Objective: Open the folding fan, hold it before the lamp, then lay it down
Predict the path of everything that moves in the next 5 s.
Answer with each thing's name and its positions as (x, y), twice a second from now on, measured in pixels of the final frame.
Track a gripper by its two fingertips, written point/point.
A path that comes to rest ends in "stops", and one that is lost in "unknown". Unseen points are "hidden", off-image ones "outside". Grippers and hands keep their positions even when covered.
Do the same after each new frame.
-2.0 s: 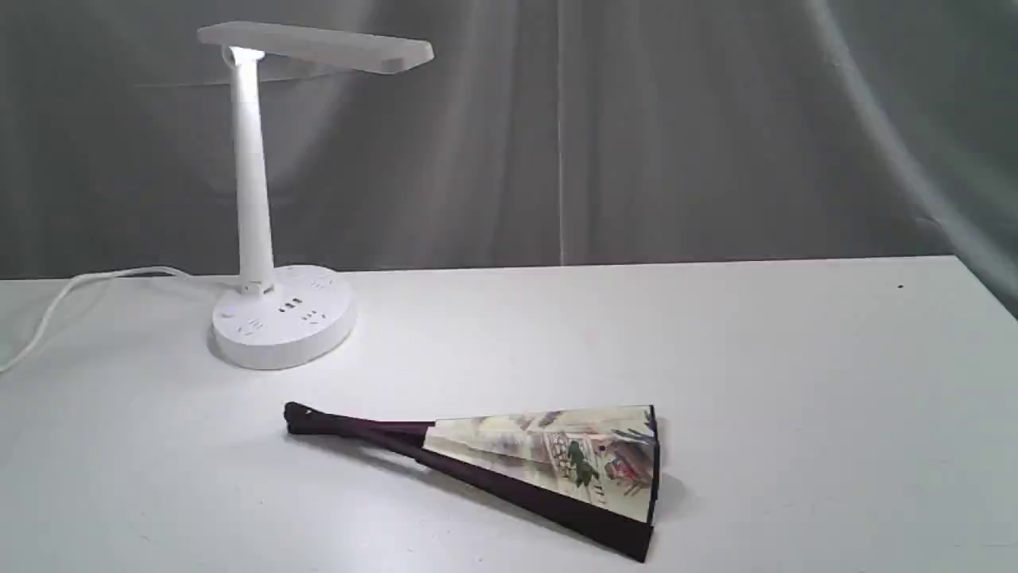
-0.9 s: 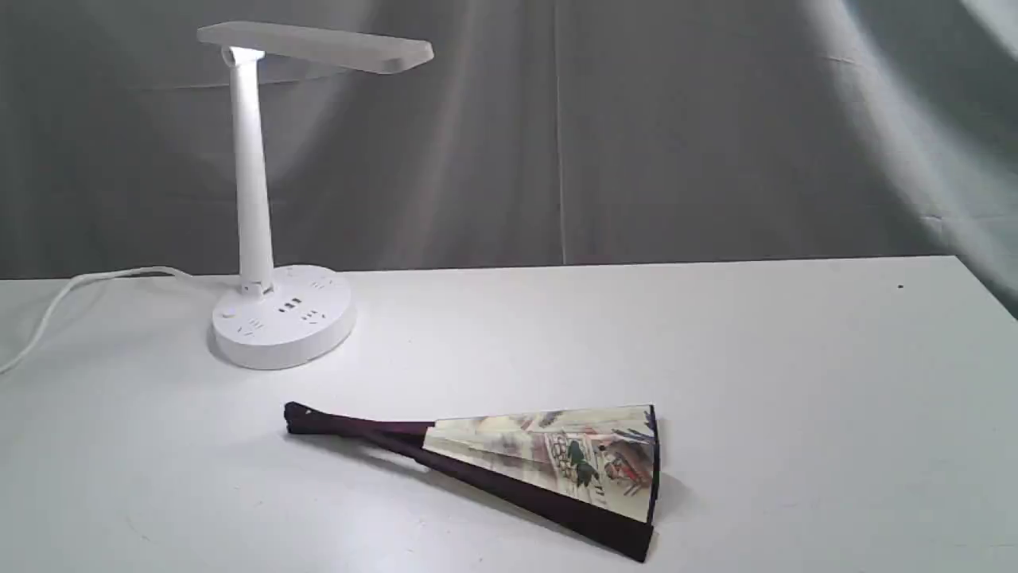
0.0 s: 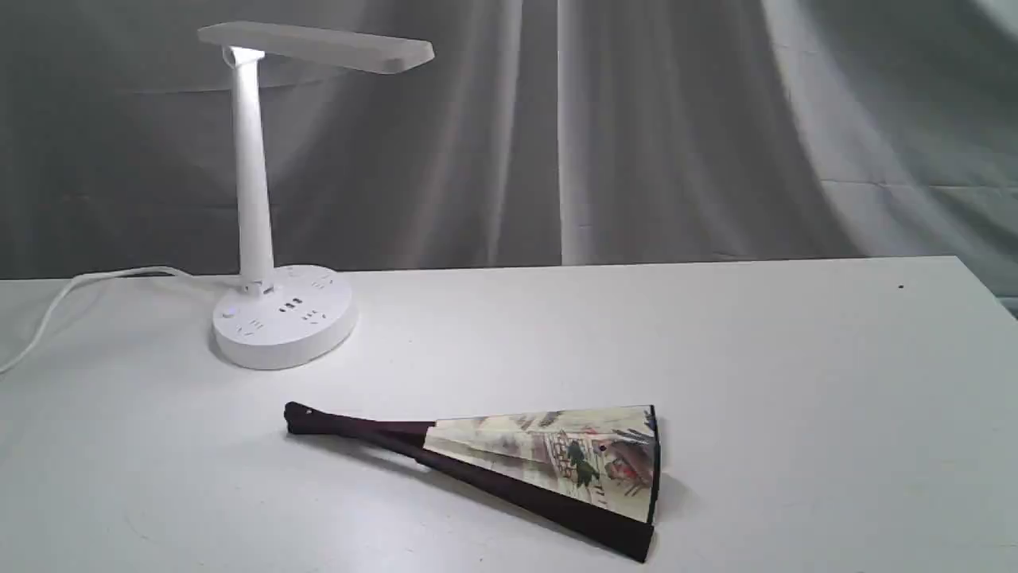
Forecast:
left gripper: outside outside outside outside (127, 500)/(115, 519) (231, 476)/(220, 489) (346, 466)/(355, 448) (417, 461)/(433, 441) (440, 471)/(457, 447) (463, 482)/(480, 454) (484, 470)/(500, 451)
right gripper: outside outside outside (993, 406)/(997, 450) (949, 435)/(958, 477) (922, 459)/(946, 506) (920, 466)/(944, 512) (918, 463)/(940, 509) stops

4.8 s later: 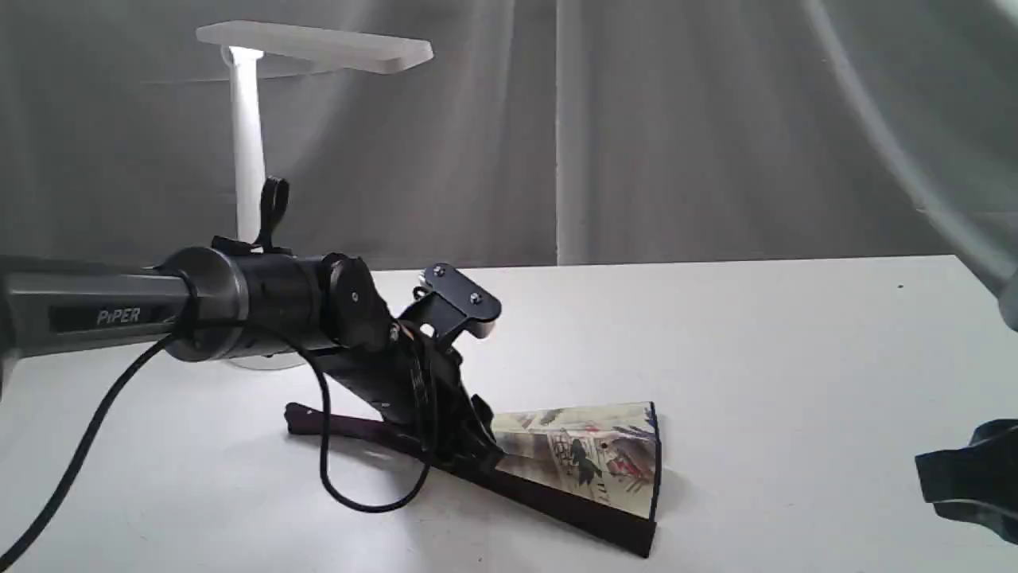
left gripper: (482, 470)/(498, 452) (487, 470)/(503, 450) (451, 467)/(510, 434) (420, 460)/(508, 421) (374, 450)/(437, 452) (362, 512)/(426, 524) (408, 549)/(467, 557) (434, 567)/(484, 568) (397, 565)/(428, 557) (340, 564)/(356, 552) (370, 571)/(399, 570)
right gripper: (916, 460)/(935, 508) (915, 458)/(934, 508) (911, 451)/(928, 503) (882, 445)/(904, 496) (740, 462)/(784, 498) (653, 493)/(692, 530) (588, 495)/(620, 535) (557, 498)/(584, 541) (550, 506)/(576, 548) (550, 506)/(576, 548) (558, 509)/(585, 548)

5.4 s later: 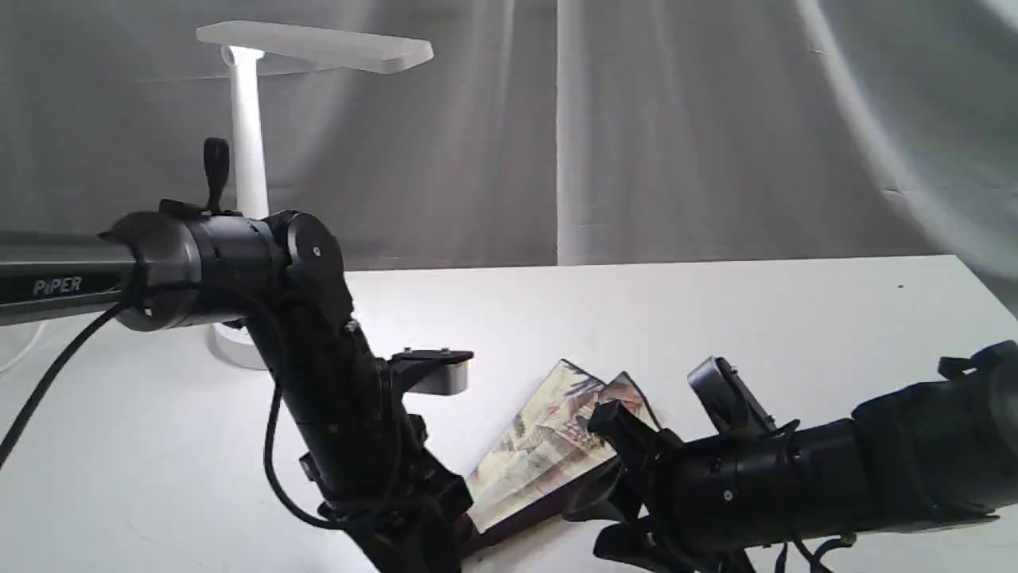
painted folding fan: (531, 471) (528, 476) (503, 475) (507, 476) (503, 472) (506, 464) (519, 449) (531, 435) (531, 440) (539, 476) (532, 470)
left gripper: (414, 571)/(453, 571) (410, 571)/(453, 571) (453, 571)/(496, 571) (453, 571)/(496, 571) (453, 571)/(496, 571) (437, 561)/(476, 557) (397, 531)/(425, 518) (356, 501)/(374, 479) (309, 487)/(351, 450) (366, 497)/(363, 411) (379, 451)/(371, 406)
right gripper: (565, 511)/(595, 548) (569, 509)/(601, 549) (518, 474)/(560, 525) (488, 493)/(528, 543) (482, 478)/(519, 519) (488, 463)/(519, 496) (512, 449)/(530, 474) (536, 436)/(542, 452) (548, 452)/(556, 471) (562, 493)/(571, 514) (558, 494)/(567, 516)

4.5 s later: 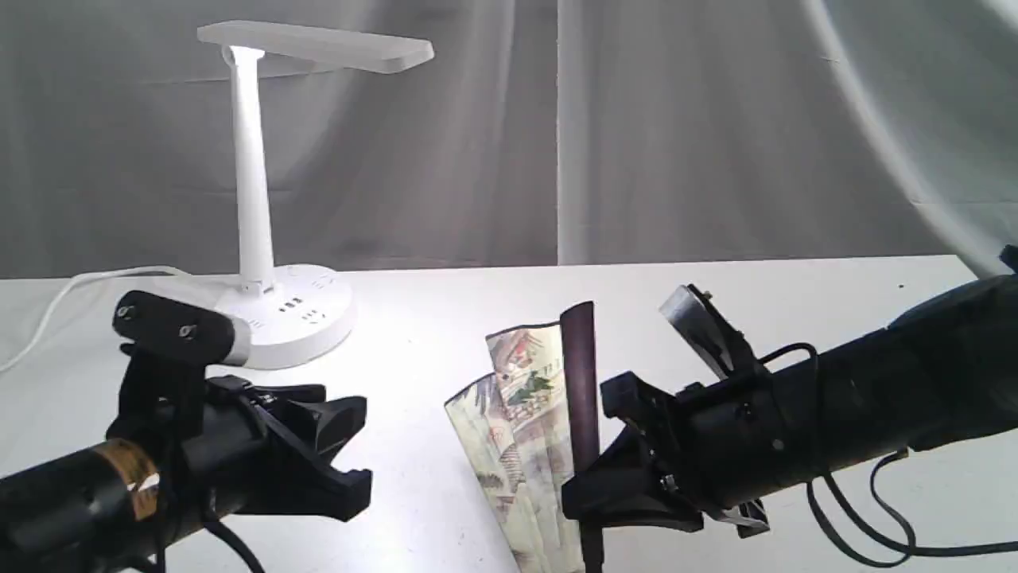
painted folding fan: (539, 476) (532, 470) (518, 457) (502, 444) (500, 444) (502, 449) (506, 449) (502, 435) (501, 422) (510, 416) (509, 399)
left gripper: (366, 497)/(363, 411) (379, 451)/(371, 406) (380, 453)/(380, 411) (398, 452)/(412, 400) (442, 386)/(448, 370) (439, 394)/(443, 377) (434, 388)/(439, 372) (430, 370)/(435, 354) (429, 355)/(433, 339) (441, 345)/(445, 329) (425, 333)/(431, 318)
right gripper: (562, 493)/(571, 514) (558, 494)/(567, 516) (546, 487)/(554, 509) (530, 475)/(537, 498) (529, 476)/(537, 500) (523, 442)/(549, 477) (516, 376)/(561, 427) (529, 341)/(557, 384) (538, 317)/(552, 351) (531, 336)/(542, 355) (533, 321)/(541, 336)

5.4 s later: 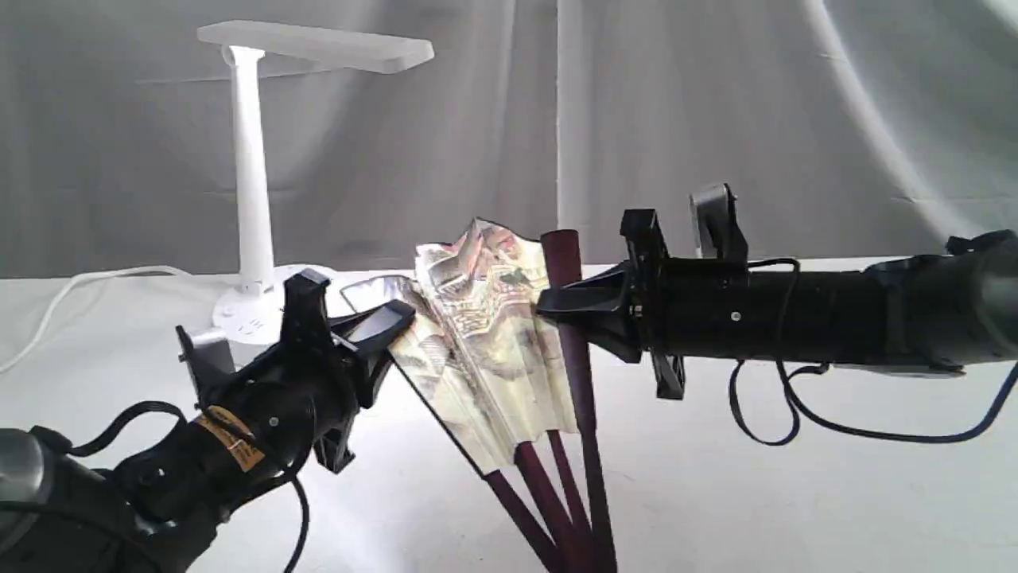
painted folding fan: (506, 384) (498, 367) (527, 332) (567, 338) (581, 354) (581, 353) (577, 345) (565, 318) (474, 326) (423, 273) (374, 207)
left gripper: (406, 323)/(412, 309) (375, 313)/(380, 297) (332, 327)/(337, 311) (318, 357)/(323, 342) (311, 383)/(315, 367) (288, 404)/(291, 388) (283, 395)/(286, 379) (261, 368)/(264, 350) (157, 387)/(162, 369) (83, 344)/(88, 328) (6, 304)/(13, 286)
right gripper: (538, 299)/(542, 314) (570, 292)/(576, 306) (674, 262)/(681, 276) (768, 283)/(777, 299) (814, 320)/(823, 335) (853, 337)/(862, 353) (854, 334)/(862, 350) (846, 317)/(854, 333) (762, 312)/(770, 328) (723, 246)/(732, 263) (666, 158)/(676, 175)

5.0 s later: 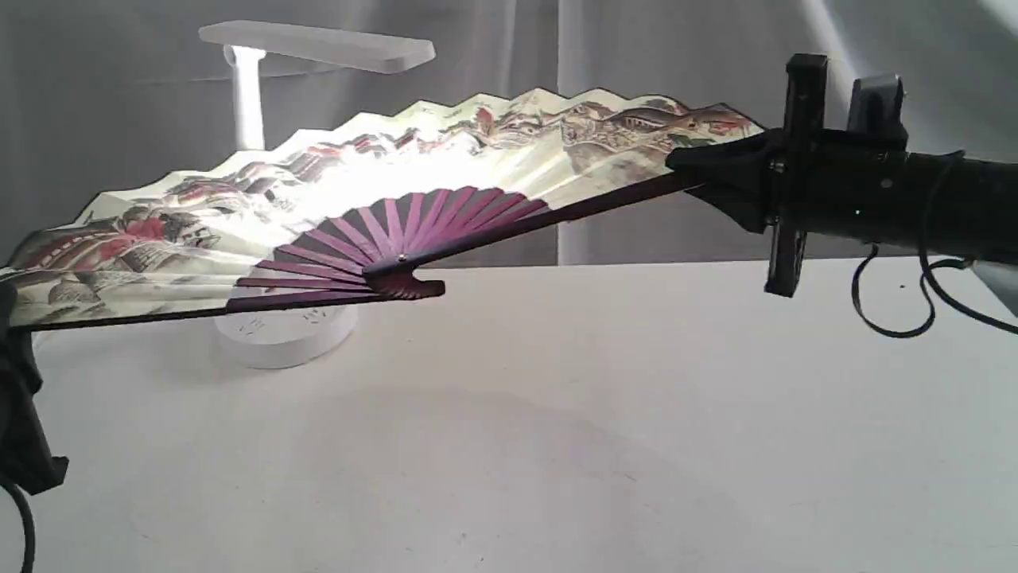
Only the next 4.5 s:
painted folding fan: (374, 207) (366, 193) (358, 180) (353, 172) (353, 172) (355, 172) (370, 219) (419, 292) (505, 329) (571, 349)
left gripper: (6, 304)/(13, 286) (4, 284)/(8, 268) (1, 265)/(3, 249) (0, 253)/(0, 237) (0, 253)/(0, 237) (0, 253)/(0, 237) (0, 288)/(0, 272) (51, 330)/(54, 314) (159, 352)/(165, 336) (251, 365)/(257, 348)
right gripper: (666, 158)/(676, 175) (665, 154)/(674, 171) (663, 150)/(672, 168) (662, 148)/(671, 166) (662, 148)/(671, 166) (663, 148)/(672, 166) (673, 195)/(682, 213) (721, 276)/(731, 294) (803, 329)/(812, 346) (853, 356)/(863, 373)

